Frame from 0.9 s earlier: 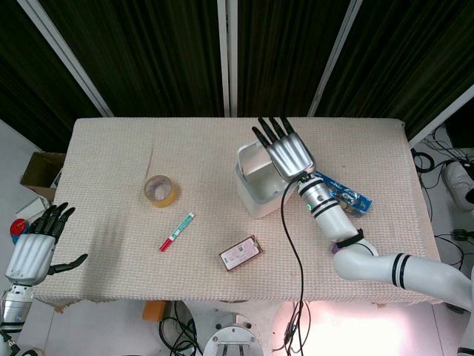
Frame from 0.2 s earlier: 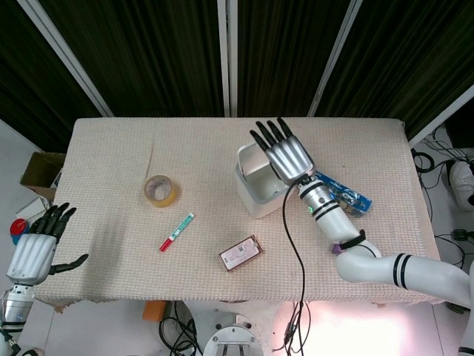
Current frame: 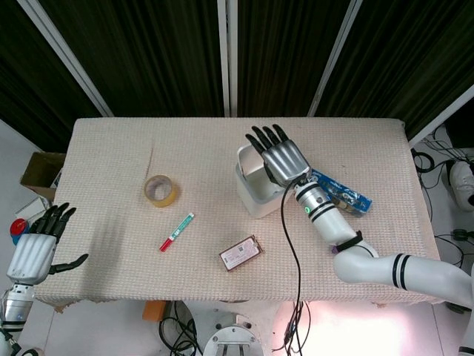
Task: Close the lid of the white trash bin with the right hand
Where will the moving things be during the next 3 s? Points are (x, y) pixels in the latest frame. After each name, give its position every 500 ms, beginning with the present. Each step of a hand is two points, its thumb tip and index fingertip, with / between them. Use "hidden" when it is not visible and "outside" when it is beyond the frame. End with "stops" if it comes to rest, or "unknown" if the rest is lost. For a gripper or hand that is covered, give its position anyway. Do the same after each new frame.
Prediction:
white trash bin lid: (256, 152) (258, 154) (261, 158) (267, 172) stops
right robot hand: (267, 165)/(247, 136) (267, 165)/(247, 135) (281, 175)/(258, 145) (293, 192)/(268, 165) (293, 197)/(269, 171) (295, 196)/(271, 168) (368, 218)/(361, 181)

